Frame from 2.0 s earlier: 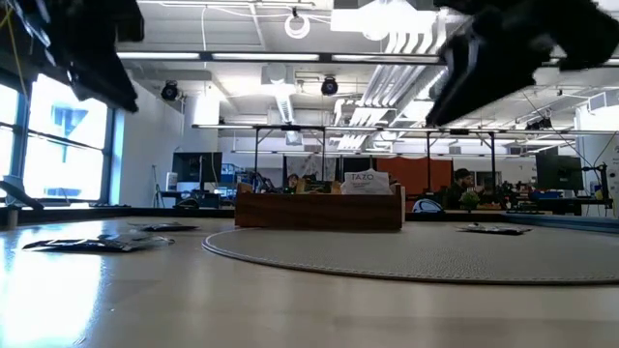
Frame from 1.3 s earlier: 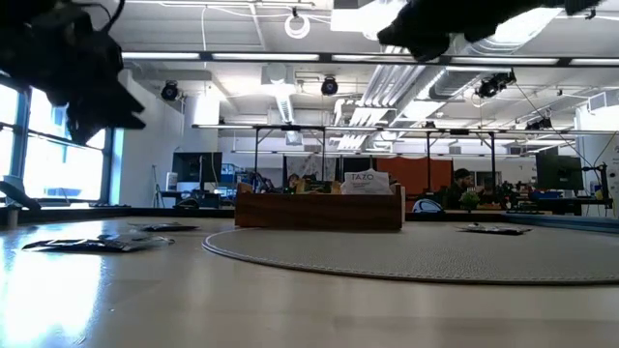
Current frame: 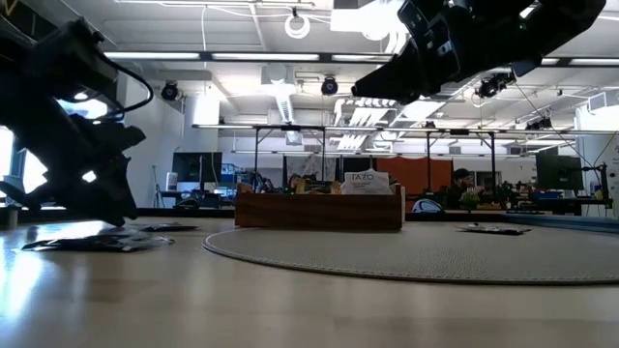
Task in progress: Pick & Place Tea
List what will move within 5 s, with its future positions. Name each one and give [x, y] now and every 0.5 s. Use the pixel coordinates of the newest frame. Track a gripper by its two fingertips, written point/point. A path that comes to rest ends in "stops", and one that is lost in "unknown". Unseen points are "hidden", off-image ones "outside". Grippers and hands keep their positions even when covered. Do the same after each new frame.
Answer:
dark green tea packet: [165, 227] [165, 227] [166, 227] [166, 226] [174, 223] [207, 206] [221, 184] [231, 171] [255, 175] [283, 174] [280, 185]
robot's left gripper: [123, 226]/[136, 219] [127, 225]/[141, 217] [131, 224]/[144, 215] [134, 232]/[144, 226] [141, 228]/[141, 228] [186, 186]/[186, 186] [202, 166]/[202, 166] [220, 145]/[220, 145] [256, 137]/[256, 137] [293, 149]/[293, 149] [283, 163]/[283, 163]

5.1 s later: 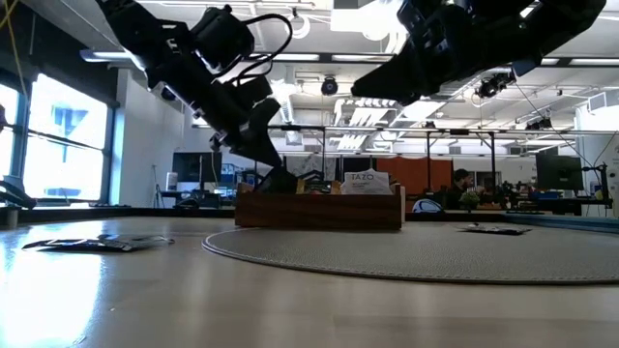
dark green tea packet: [278, 189] [264, 191] [259, 191] [260, 192] [263, 188] [270, 178] [268, 172] [274, 189] [277, 195] stops
robot's left gripper: [281, 165]/[282, 164] [264, 154]/[273, 155] [247, 139]/[254, 137] [256, 172]/[264, 172] [259, 176]/[265, 174] [265, 173]/[265, 173] [268, 152]/[268, 152] [275, 177]/[275, 177] [274, 177]/[275, 179] [282, 152]/[287, 154] [229, 127]/[233, 127]
robot's right gripper: [354, 87]/[351, 92] [368, 135]/[369, 134] [409, 178]/[410, 174] [426, 173]/[428, 171] [426, 174]/[428, 172] [426, 175]/[428, 173] [423, 172]/[424, 171] [416, 167]/[418, 166] [415, 166]/[416, 166] [415, 166]/[417, 166] [422, 177]/[425, 178]

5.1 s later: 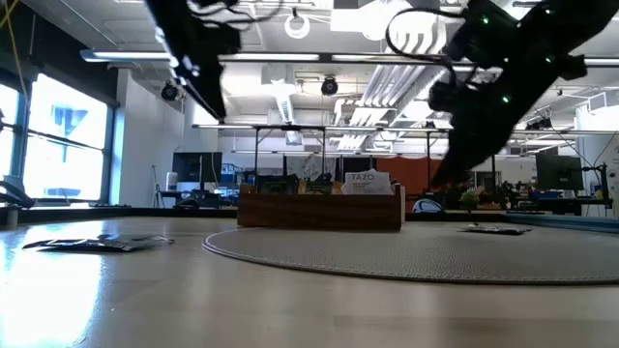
dark printed tea packet: [494, 230] [494, 230] [494, 230] [494, 229] [488, 224] [453, 208] [402, 187] [350, 165] [274, 172] [262, 174] [273, 182]
robot's left gripper: [223, 121]/[227, 121] [200, 117]/[204, 112] [200, 117]/[203, 112] [200, 117]/[203, 112] [200, 117]/[203, 112] [200, 117]/[203, 113] [200, 117]/[203, 113] [212, 117]/[213, 110] [207, 79]/[208, 70] [202, 83]/[202, 75] [202, 82]/[203, 74]
robot's right gripper: [430, 185]/[432, 185] [451, 199]/[453, 198] [467, 211]/[471, 213] [474, 232]/[478, 233] [477, 235]/[478, 235] [453, 209]/[453, 210] [437, 204]/[437, 204] [380, 160]/[380, 160] [275, 140]/[275, 140] [280, 148]/[280, 148] [281, 156]/[281, 156]

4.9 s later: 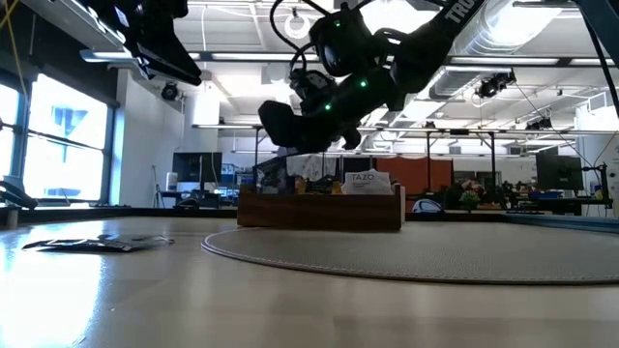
dark printed tea packet: [272, 179] [276, 193] [278, 198] stops
robot's left gripper: [202, 82]/[203, 74] [202, 82]/[203, 74] [202, 82]/[202, 74] [205, 91]/[206, 83] [212, 87]/[213, 78] [212, 88]/[213, 79] [211, 88]/[212, 79] [210, 88]/[211, 78] [207, 91]/[207, 81] [207, 90]/[208, 81] [208, 99]/[210, 90]
robot's right gripper: [281, 154]/[281, 154] [279, 158]/[284, 157] [262, 89]/[268, 92] [345, 82]/[338, 94] outside/[586, 179] outside outside outside outside outside outside

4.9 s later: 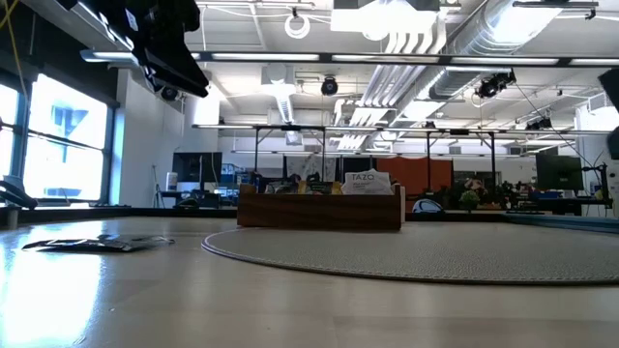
crinkled dark foil tea packet: hidden [583, 251] [502, 255] [486, 255] [463, 258] [451, 259] [447, 259] [446, 259] [447, 259] [452, 260] [457, 260]
flat black tea packet: [79, 246] [79, 246] [79, 246] [79, 246] [66, 246] [59, 246] stops
round gray leather placemat: [430, 252] [415, 251] [396, 249] [393, 248] [383, 250] stops
robot's left gripper: [208, 95]/[209, 85] [216, 108]/[218, 100] [218, 112]/[219, 103] [218, 112]/[219, 103] [218, 112]/[219, 102] [244, 72]/[231, 49] [290, 137]/[272, 116] [394, 168]/[392, 158] [396, 262]/[396, 262] [398, 275]/[398, 275] [398, 277]/[398, 277]
robot's right gripper: outside outside/[572, 252] [500, 208]/[465, 194] [496, 224]/[487, 221] [490, 252]/[492, 253] [471, 243]/[473, 248] [468, 234]/[471, 245] [465, 235]/[469, 244] [470, 234]/[474, 246] [463, 227]/[469, 242] [467, 239]/[470, 246]

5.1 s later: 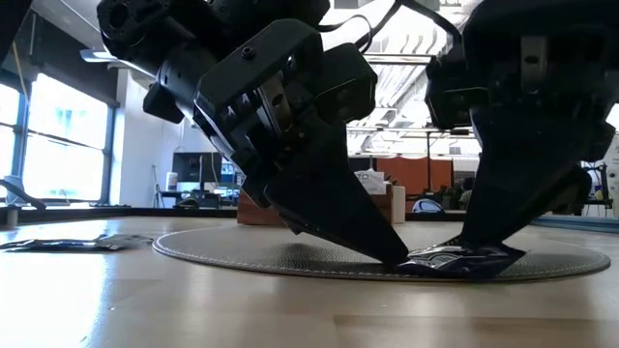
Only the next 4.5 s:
crinkled dark foil tea packet: [458, 260] [461, 260] [464, 258] [446, 243] [360, 172] [276, 96] [278, 156] [282, 175] [280, 181] [280, 198]
robot's left gripper: [397, 277]/[397, 277] [397, 277]/[397, 277] [407, 267]/[407, 267] [427, 204]/[427, 204] [363, 52]/[363, 52] outside outside outside stops
robot's right gripper: [471, 242]/[474, 249] [471, 240]/[476, 251] [469, 243]/[469, 243] [474, 242]/[474, 242] [402, 155]/[402, 155] [297, 89]/[297, 89] [290, 143]/[290, 143] [295, 163]/[295, 163] [293, 170]/[294, 167] [286, 162]/[292, 155]

